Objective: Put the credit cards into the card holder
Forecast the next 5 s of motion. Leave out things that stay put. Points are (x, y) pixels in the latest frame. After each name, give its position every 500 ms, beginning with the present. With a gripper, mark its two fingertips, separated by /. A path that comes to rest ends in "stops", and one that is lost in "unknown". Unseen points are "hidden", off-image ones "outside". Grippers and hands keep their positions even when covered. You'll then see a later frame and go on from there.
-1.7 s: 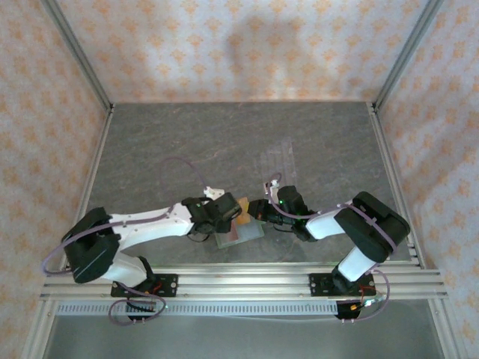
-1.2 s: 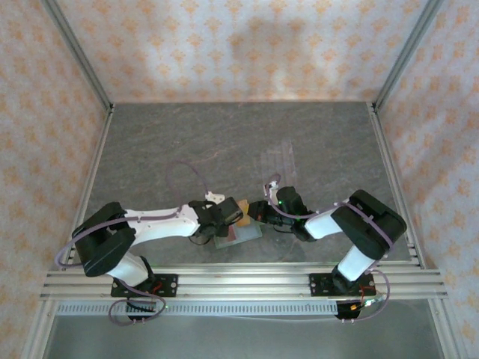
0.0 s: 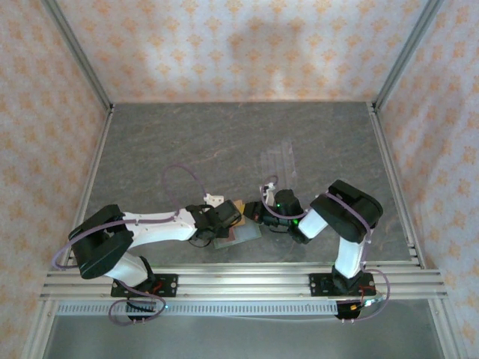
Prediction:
orange credit card: (237, 213) (235, 216) (235, 217) (236, 217) (236, 215) (237, 214) (235, 213) (235, 213) (236, 210) (234, 203) (234, 207)
robot's right gripper: (240, 210)/(240, 210) (238, 213)/(238, 213) (238, 214)/(238, 214) (235, 215)/(235, 215) (242, 209)/(242, 209) (241, 210)/(241, 210) (239, 208)/(239, 208) (237, 211)/(237, 211) (239, 207)/(239, 207) (237, 199)/(237, 199) (237, 204)/(237, 204)

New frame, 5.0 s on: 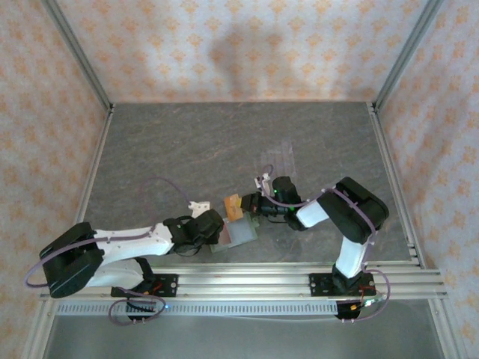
orange credit card: (234, 207) (229, 208) (227, 210) (227, 212) (227, 214) (226, 214) (226, 214) (223, 214) (225, 215) (230, 210) (233, 209)
robot's right gripper: (237, 204)/(237, 204) (234, 209)/(234, 209) (229, 206)/(229, 206) (230, 210)/(230, 210) (230, 211)/(230, 211) (231, 210)/(231, 210) (229, 210)/(229, 210) (226, 211)/(226, 211) (229, 212)/(229, 212) (233, 205)/(233, 205) (236, 205)/(236, 205)

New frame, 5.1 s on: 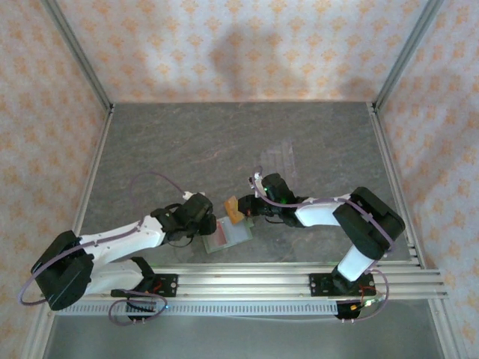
orange credit card: (234, 209) (234, 209) (234, 209) (234, 209) (234, 209) (237, 207) (243, 204) (250, 203) stops
robot's left gripper: (203, 224)/(212, 223) (204, 222)/(212, 222) (204, 220)/(213, 220) (205, 220)/(213, 220) (208, 220)/(213, 220) (215, 214)/(215, 214) (226, 209)/(226, 209) (236, 210)/(239, 210) (236, 209)/(247, 209) (239, 211)/(245, 211) (236, 212)/(242, 213)
robot's right gripper: (236, 205)/(236, 205) (237, 205)/(237, 205) (237, 205)/(237, 205) (237, 205)/(237, 205) (237, 205)/(237, 205) (238, 203)/(238, 203) (244, 201)/(244, 201) (254, 197)/(254, 197) stops

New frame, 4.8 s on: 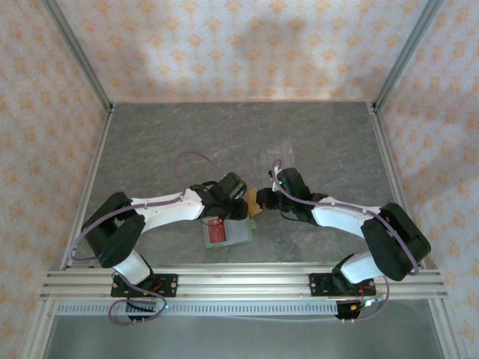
orange credit card: (253, 202) (253, 202) (253, 202) (252, 203) (251, 204) (250, 205) (247, 208) stops
robot's left gripper: (239, 212)/(244, 212) (231, 217)/(241, 218) (227, 215)/(242, 216) (235, 218)/(249, 220) (241, 218)/(258, 220) (241, 218)/(259, 219) (241, 218)/(259, 220) (231, 220)/(250, 222) (235, 217)/(255, 219) stops
robot's right gripper: (257, 197)/(257, 197) (257, 199)/(257, 199) (256, 197)/(256, 197) (256, 196)/(256, 196) (256, 196)/(256, 196) (250, 197)/(250, 197) (250, 203)/(250, 203) (248, 207)/(248, 207) (250, 197)/(250, 197) (242, 202)/(242, 202) (243, 202)/(243, 202)

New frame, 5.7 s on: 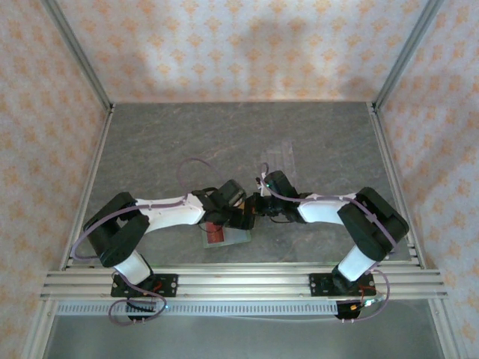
robot's left gripper: (232, 220)/(251, 223) (231, 220)/(250, 223) (224, 222)/(245, 224) (223, 212)/(244, 214) (236, 209)/(247, 209) (229, 210)/(240, 210) (226, 213)/(236, 213) (224, 214)/(233, 214) (226, 215)/(234, 216) (228, 215)/(234, 216) (222, 215)/(232, 217)

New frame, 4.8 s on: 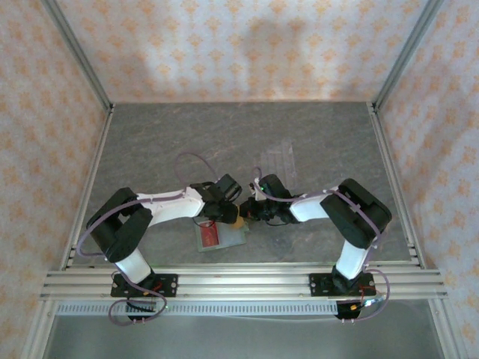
orange credit card: (237, 215) (237, 215) (237, 215) (237, 217) (235, 218) (232, 219) (235, 215) (237, 210) (235, 206) (235, 205) (240, 215)
robot's left gripper: (223, 216)/(232, 217) (224, 216)/(232, 218) (226, 216)/(230, 218) (226, 217)/(226, 217) (227, 220)/(227, 220) (217, 225)/(217, 225) (210, 228)/(210, 228) (212, 223)/(212, 223) (192, 216)/(207, 216) (198, 228)/(207, 228) (197, 237)/(206, 236)
robot's right gripper: (238, 214)/(238, 214) (238, 214)/(238, 214) (238, 214)/(238, 214) (238, 214)/(238, 214) (236, 215)/(236, 215) (235, 215)/(235, 215) (237, 213)/(237, 213) (247, 205)/(247, 205) (248, 198)/(248, 198) (235, 202)/(235, 202) (242, 215)/(242, 215)

